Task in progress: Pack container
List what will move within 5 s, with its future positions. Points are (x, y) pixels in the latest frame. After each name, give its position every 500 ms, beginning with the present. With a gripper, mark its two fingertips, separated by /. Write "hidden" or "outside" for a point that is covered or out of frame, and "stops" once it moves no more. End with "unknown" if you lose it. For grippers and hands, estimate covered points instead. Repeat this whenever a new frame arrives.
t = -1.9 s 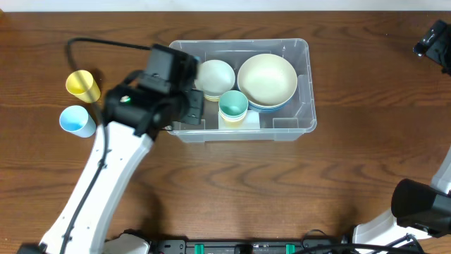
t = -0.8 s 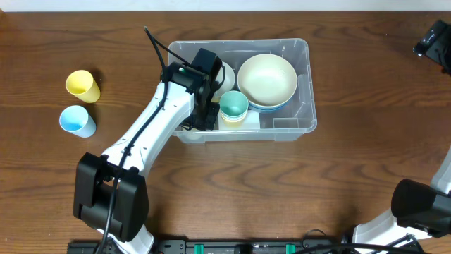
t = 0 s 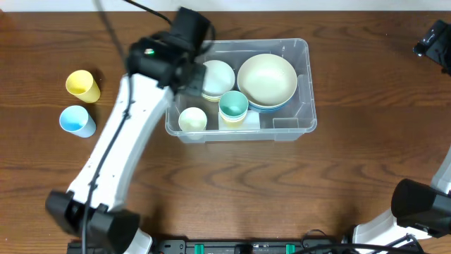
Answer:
light blue cup: (78, 121) (78, 121) (78, 121) (83, 123) (94, 126) hidden hidden hidden hidden (186, 114) (190, 117)
robot's left gripper: (164, 72)/(190, 78) (67, 96)/(92, 84) (81, 123)/(102, 111) (90, 127)/(108, 117) (107, 125)/(108, 125) (141, 89)/(141, 89) (197, 91)/(198, 91) (201, 109)/(202, 109) (199, 114)/(199, 115) (199, 115)/(200, 115) (191, 113)/(209, 118)

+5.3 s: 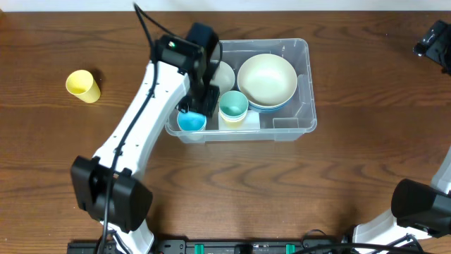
yellow cup: (83, 86) (83, 86) (83, 86) (86, 88) (89, 91) (98, 90) (117, 84) (152, 82) (170, 97) (183, 111) (190, 117)
robot's left gripper: (190, 102)/(209, 108) (80, 56)/(112, 46) (71, 67)/(101, 58) (81, 71)/(110, 67) (100, 87)/(110, 85) (109, 102)/(110, 102) (129, 86)/(129, 86) (170, 78)/(171, 78) (197, 99)/(197, 99) (197, 111)/(197, 111) (191, 111)/(210, 114)

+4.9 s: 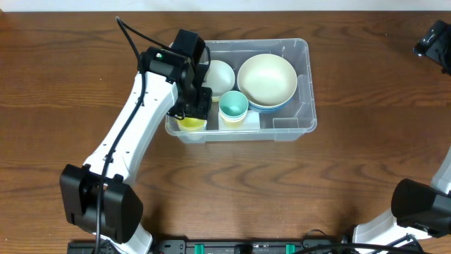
robot's left gripper: (191, 111)/(207, 113) (188, 111)/(210, 115) (154, 109)/(197, 120) (90, 141)/(144, 151) (40, 197)/(101, 194) (81, 147)/(131, 145) (117, 131)/(160, 137) (131, 133)/(169, 139) (137, 139)/(173, 145) stops

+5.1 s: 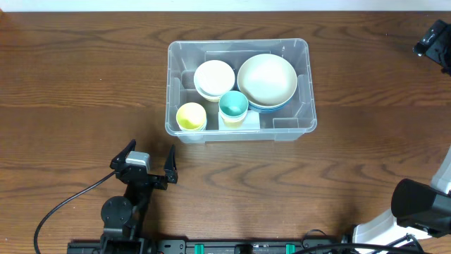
robot's right gripper: (429, 48)/outside (395, 38)/(441, 59) (405, 88)/outside (378, 179)/(426, 198) (382, 162)/(428, 178) (352, 129)/(402, 122) (329, 139)/(375, 127) (323, 142)/(368, 128) (317, 141)/(360, 130) (317, 144)/(357, 136) (318, 145)/(358, 137)

